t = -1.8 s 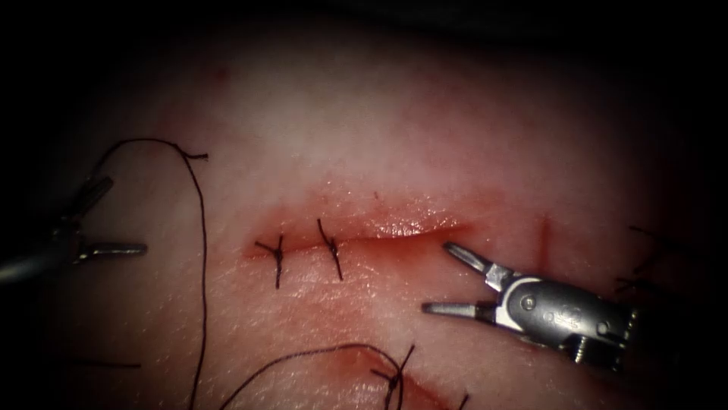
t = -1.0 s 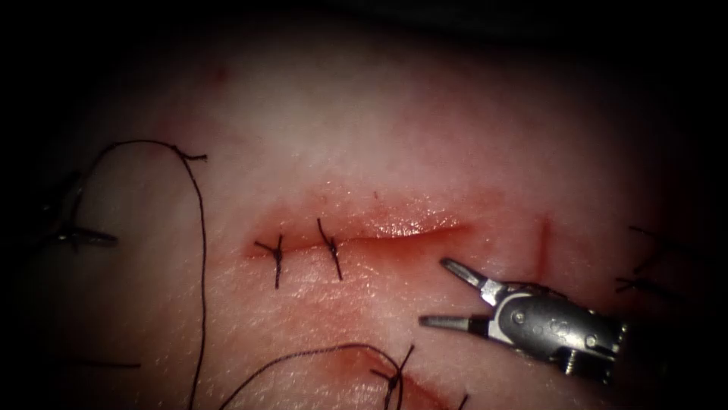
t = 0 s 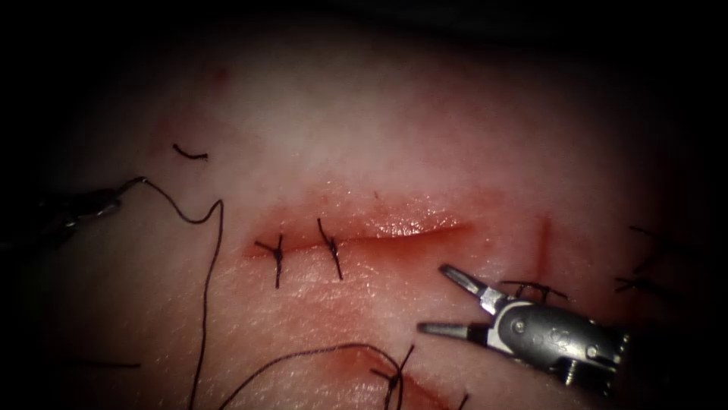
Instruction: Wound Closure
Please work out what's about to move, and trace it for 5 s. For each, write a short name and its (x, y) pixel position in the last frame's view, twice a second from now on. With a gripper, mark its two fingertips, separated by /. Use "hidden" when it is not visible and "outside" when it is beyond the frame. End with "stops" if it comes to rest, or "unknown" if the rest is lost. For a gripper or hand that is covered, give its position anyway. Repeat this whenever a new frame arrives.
curved suture needle: (105, 200) (273, 205) (387, 180) (440, 166) (441, 167) (441, 169) (440, 172) (433, 198) (464, 214) (449, 219) (438, 223)
black suture thread: (207, 300) (282, 319) (370, 322) (400, 321) (400, 321) (401, 322) (404, 319) (409, 321) (419, 328) (412, 330) (405, 332)
left gripper: (116, 192)/(119, 205) (279, 196)/(286, 211) (384, 167)/(394, 186) (440, 154)/(449, 173) (442, 155)/(451, 174) (442, 157)/(452, 176) (441, 158)/(452, 178) (394, 130)/(458, 253) (377, 147)/(413, 259) (412, 183)/(433, 263) (435, 206)/(452, 266)
right gripper: (441, 268)/(417, 328) (423, 287)/(396, 353) (465, 304)/(455, 338) (541, 183)/(510, 244) (485, 150)/(443, 206) (462, 130)/(422, 175) (458, 121)/(440, 140) (444, 133)/(429, 149) (469, 148)/(455, 164) (444, 155)/(431, 174) (431, 158)/(417, 182)

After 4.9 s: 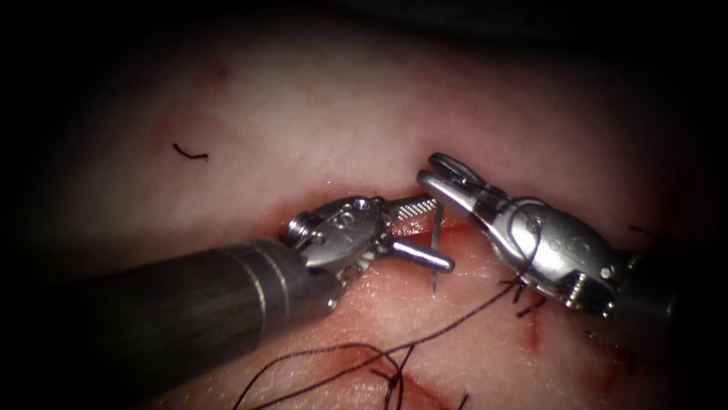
curved suture needle: (439, 221) (432, 231) (425, 240) (416, 251) (411, 252) (407, 253) (404, 254) (405, 252) (410, 250) (415, 248) (427, 206)
black suture thread: (405, 330) (406, 337) (407, 344) (405, 353) (408, 356) (409, 358) (406, 358) (405, 356) (406, 351) (407, 346) (401, 329)
left gripper: (435, 202)/(453, 266) (437, 223)/(448, 266) (440, 245)/(443, 266) (439, 265)/(438, 273) (436, 263)/(433, 272) (432, 261)/(429, 272) (429, 261)/(425, 272) (417, 253)/(415, 277) (395, 235)/(395, 293) (372, 218)/(374, 309) (362, 230)/(367, 301)
right gripper: (432, 157)/(420, 177) (424, 164)/(408, 203) (415, 170)/(397, 229) (395, 190)/(382, 244) (392, 197)/(384, 239) (391, 200)/(385, 236) (391, 195)/(385, 233) (393, 191)/(387, 226) (399, 192)/(394, 220) (406, 192)/(402, 213) (416, 158)/(412, 178)

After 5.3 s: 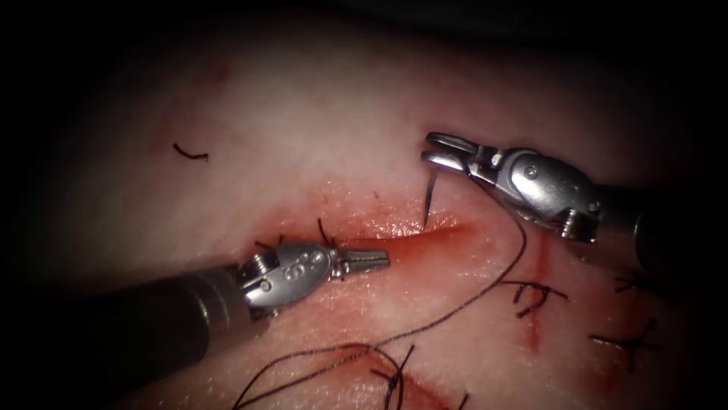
curved suture needle: (436, 186) (412, 192) (394, 198) (388, 198) (386, 204) (385, 218) (381, 241) (374, 258) (369, 259) (372, 260) (386, 255)
black suture thread: (398, 321) (386, 326) (374, 331) (371, 332) (371, 336) (370, 342) (367, 349) (362, 351) (357, 351) (358, 352) (365, 351)
left gripper: (387, 254)/(388, 263) (394, 281)/(394, 291) (384, 294)/(386, 304) (381, 298)/(382, 307) (378, 302)/(379, 313) (374, 305)/(375, 316) (370, 304)/(372, 316) (363, 298)/(365, 311) (357, 297)/(359, 309) (356, 289)/(359, 300) (367, 278)/(369, 288)
right gripper: (428, 137)/(422, 156) (402, 151)/(397, 171) (381, 161)/(377, 180) (375, 163)/(370, 182) (374, 170)/(370, 189) (372, 188)/(367, 205) (365, 219)/(361, 233) (357, 236)/(353, 249) (352, 239)/(349, 253) (357, 239)/(353, 255) (370, 229)/(366, 246)

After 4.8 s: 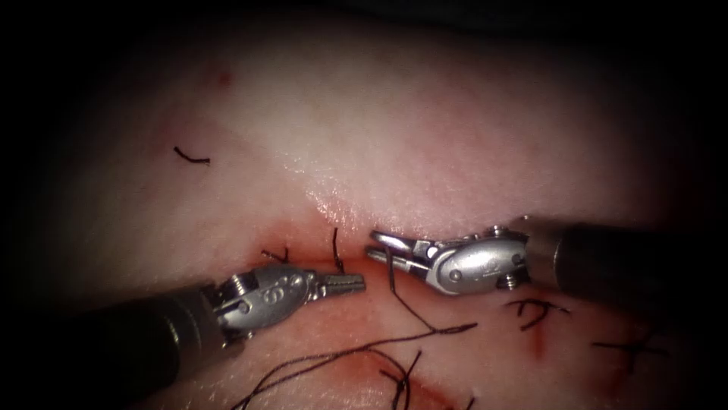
curved suture needle: (386, 260) (386, 248) (383, 234) (373, 226) (367, 233) (372, 249) (379, 247) (383, 243) (384, 249) (379, 252) (376, 260)
black suture thread: (366, 354) (364, 346) (362, 336) (356, 320) (349, 312) (347, 313) (356, 308) (361, 303) (365, 307) (356, 299) (348, 297)
left gripper: (362, 277)/(364, 287) (375, 280)/(377, 289) (377, 284)/(379, 294) (373, 294)/(375, 303) (369, 301)/(370, 310) (370, 303)/(371, 313) (381, 299)/(382, 313) (382, 282)/(381, 310) (399, 274)/(396, 301) (406, 280)/(406, 296) (407, 293)/(407, 307)
right gripper: (371, 235)/(366, 252) (369, 220)/(366, 238) (368, 206)/(365, 224) (352, 191)/(350, 207) (343, 198)/(342, 211) (352, 217)/(350, 229) (372, 201)/(369, 217) (398, 179)/(404, 189) (414, 176)/(422, 182) (412, 185)/(424, 186) (411, 192)/(422, 192)

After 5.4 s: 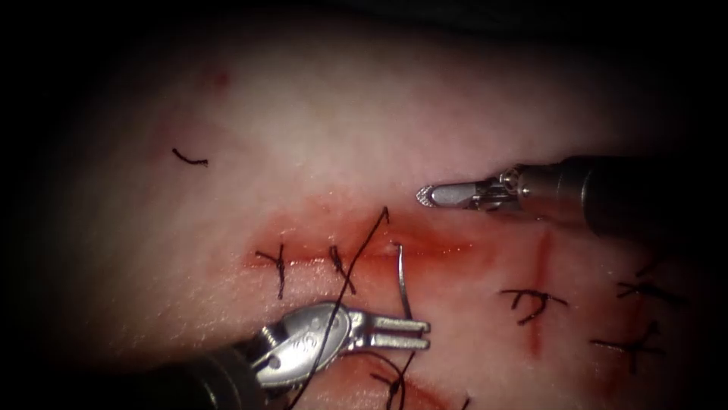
curved suture needle: (405, 298) (411, 291) (416, 285) (416, 285) (418, 285) (420, 277) (441, 235) (442, 226) (416, 235) (404, 218) (401, 205)
black suture thread: (344, 313) (352, 314) (359, 314) (361, 315) (364, 315) (361, 311) (347, 291) (336, 284) (325, 290) stops
left gripper: (429, 327)/(429, 344) (432, 334)/(431, 352) (434, 340)/(432, 359) (433, 339)/(431, 357) (436, 340)/(433, 357) (426, 333)/(424, 350) (403, 287)/(402, 299) (385, 250)/(383, 259) (369, 237)/(366, 243) (368, 239)/(355, 258) (370, 241)/(350, 271)
right gripper: (416, 196)/(431, 196) (430, 241)/(449, 248) (437, 274)/(458, 287) (414, 266)/(433, 274) (394, 268)/(409, 275) (393, 249)/(395, 255) (419, 195)/(420, 207) (422, 174)/(421, 190) (400, 179)/(398, 198) (393, 163)/(390, 182) (395, 152)/(390, 170)

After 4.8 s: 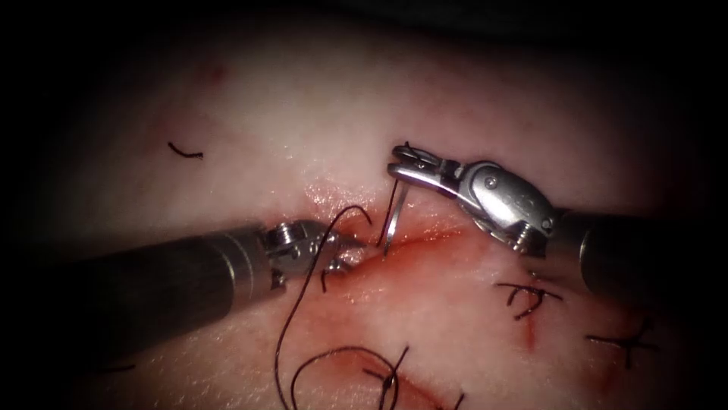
curved suture needle: (400, 204) (402, 206) (398, 212) (394, 217) (393, 218) (390, 220) (384, 223) (377, 215) stops
left gripper: (371, 241)/(349, 270) (370, 239)/(351, 273) (372, 237)/(352, 271) (367, 231)/(350, 268) (335, 210)/(337, 255) (335, 217)/(347, 262) (383, 265)/(389, 297) (386, 314)/(389, 336) (387, 318)/(388, 337) (384, 324)/(386, 341) (384, 326)/(386, 343)
right gripper: (392, 150)/(388, 169) (398, 155)/(392, 173) (392, 171)/(387, 190) (387, 185)/(381, 203) (382, 185)/(377, 203) (376, 188)/(372, 207) (367, 195)/(365, 214) (358, 182)/(357, 200) (358, 178)/(357, 197) (356, 174)/(357, 190) (355, 171)/(356, 186)

